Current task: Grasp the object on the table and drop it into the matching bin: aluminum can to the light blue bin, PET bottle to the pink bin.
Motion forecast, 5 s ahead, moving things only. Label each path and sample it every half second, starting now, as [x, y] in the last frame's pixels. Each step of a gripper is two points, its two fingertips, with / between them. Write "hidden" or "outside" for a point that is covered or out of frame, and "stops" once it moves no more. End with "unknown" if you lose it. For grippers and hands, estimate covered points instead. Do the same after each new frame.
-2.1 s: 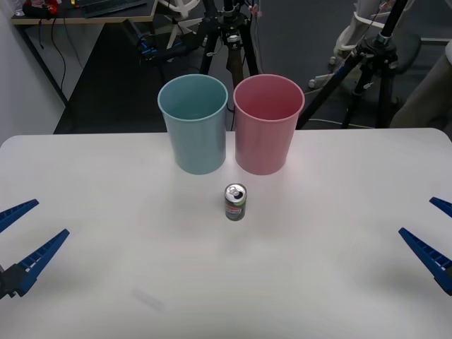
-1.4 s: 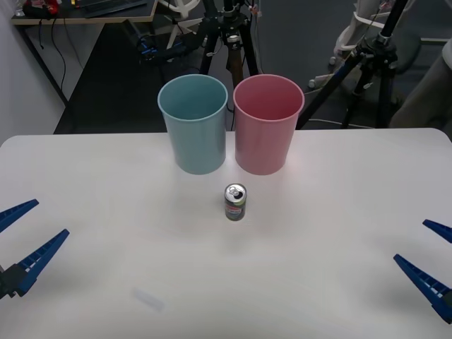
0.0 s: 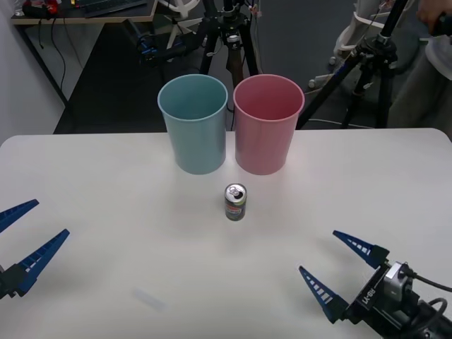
robot's right gripper: [306, 269]/[336, 236] [270, 252]/[302, 223] [248, 245]/[281, 217] [236, 233]/[271, 209] [232, 226]/[267, 203] [224, 223]/[259, 201] [219, 213]/[253, 193] [215, 206]/[248, 187] [213, 204]/[246, 185] [224, 197]/[234, 191] [228, 195]/[230, 194]

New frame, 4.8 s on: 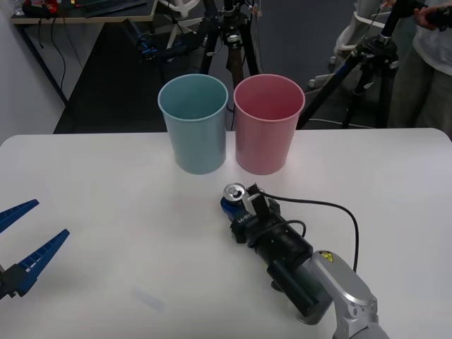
aluminum can: [234, 202] [238, 197] [256, 191] [287, 172] [278, 121] [247, 91] [214, 66] [194, 54] [190, 71] [193, 114] hidden
robot's right gripper: [228, 195]/[231, 194] [230, 189]/[232, 188] [243, 181]/[246, 179] [277, 162]/[280, 160] [273, 107]/[276, 105] [224, 66]/[227, 65] [195, 48]/[198, 47] [187, 46]/[190, 45] [176, 52]/[189, 48] [158, 56]/[200, 41] [160, 56]/[202, 40]

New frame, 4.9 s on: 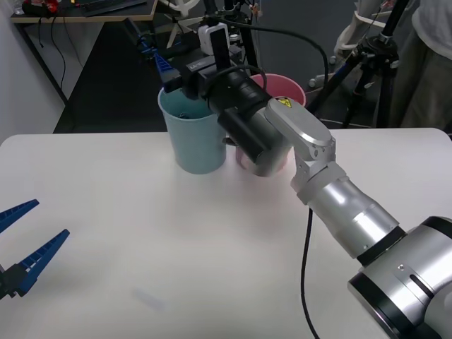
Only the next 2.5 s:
robot's right gripper: [159, 56]/[201, 40] [176, 66]/[218, 45] [224, 122]/[261, 95] [284, 175]/[314, 143] [339, 219]/[365, 184] [391, 249]/[417, 215]

